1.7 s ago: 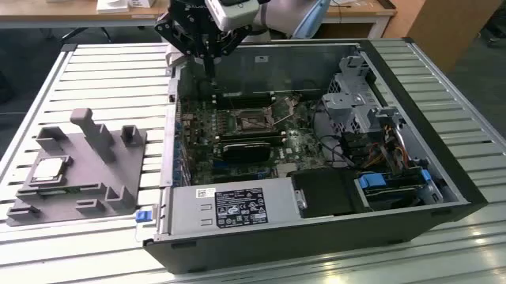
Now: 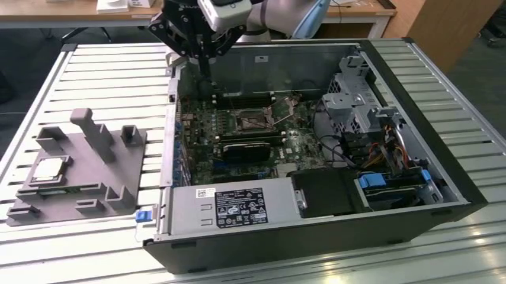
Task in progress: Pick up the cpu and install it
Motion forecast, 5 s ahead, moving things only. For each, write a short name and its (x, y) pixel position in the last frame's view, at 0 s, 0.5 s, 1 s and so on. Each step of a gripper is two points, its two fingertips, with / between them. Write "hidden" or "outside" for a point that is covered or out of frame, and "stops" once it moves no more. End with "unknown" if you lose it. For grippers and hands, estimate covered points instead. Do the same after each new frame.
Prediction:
gripper: (208, 85)/(208, 85) (206, 85)/(205, 85) (204, 85)/(203, 85) (202, 85)/(201, 85) (199, 85)/(199, 85) (197, 86)/(197, 86) (195, 86)/(195, 86) (193, 86)/(193, 86) (191, 86)/(191, 86) (189, 87)/(189, 87) (187, 87)/(187, 87)

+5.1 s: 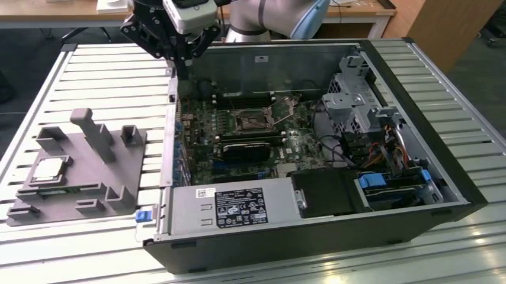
gripper: (187, 87)/(186, 87) (185, 87)/(184, 87) (184, 87)/(183, 87) (182, 87)/(182, 87) (181, 87)/(181, 87) (180, 87)/(179, 87) (179, 87)/(178, 87) (177, 88)/(177, 88) (176, 88)/(175, 88) stops

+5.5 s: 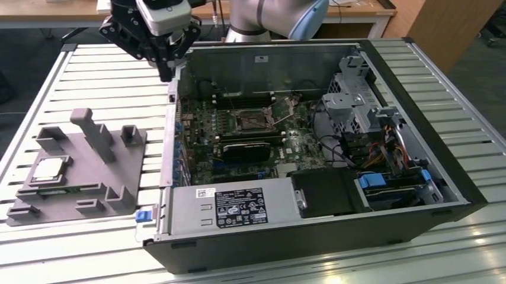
gripper: (171, 88)/(170, 88) (169, 89)/(169, 89) (168, 89)/(167, 89) (166, 89)/(166, 89) (165, 89)/(164, 89) (163, 89)/(162, 89) (161, 89)/(160, 89) (159, 90)/(158, 90) (156, 90)/(156, 90) stops

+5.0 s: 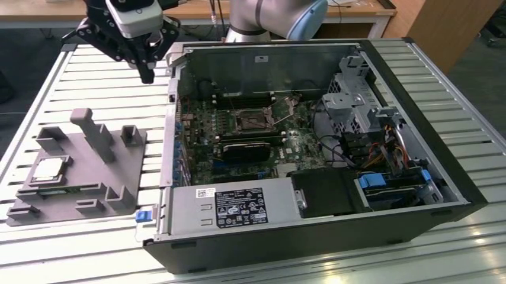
gripper: (153, 90)/(152, 90) (151, 91)/(151, 91) (149, 91)/(149, 91) (146, 91)/(146, 91) (143, 91)/(143, 91) (139, 92)/(139, 92) (136, 92)/(135, 92) (133, 92)/(133, 92) (131, 93)/(131, 93) stops

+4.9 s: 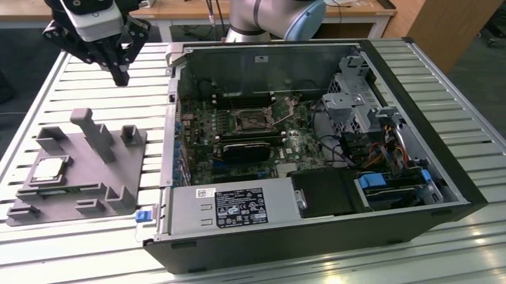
gripper: (128, 93)/(128, 93) (127, 94)/(126, 94) (125, 94)/(125, 94) (123, 94)/(123, 94) (121, 95)/(120, 95) (119, 95)/(118, 95) (116, 96)/(116, 96) (114, 96)/(114, 96) (112, 97)/(111, 97) (110, 97)/(109, 97) (107, 98)/(107, 98)

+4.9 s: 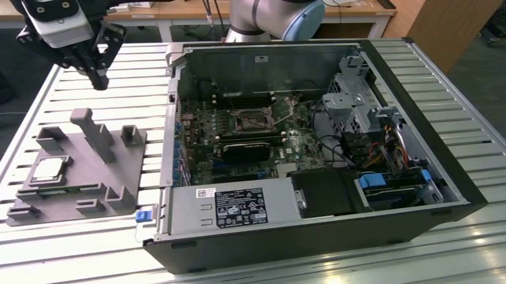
gripper: (108, 98)/(107, 98) (104, 98)/(104, 98) (99, 99)/(99, 99) (95, 99)/(94, 99) (90, 100)/(90, 100) (86, 101)/(86, 101) (82, 101)/(81, 101) (76, 102)/(76, 102) (71, 103)/(71, 103) (67, 103)/(67, 103) (62, 104)/(62, 104)

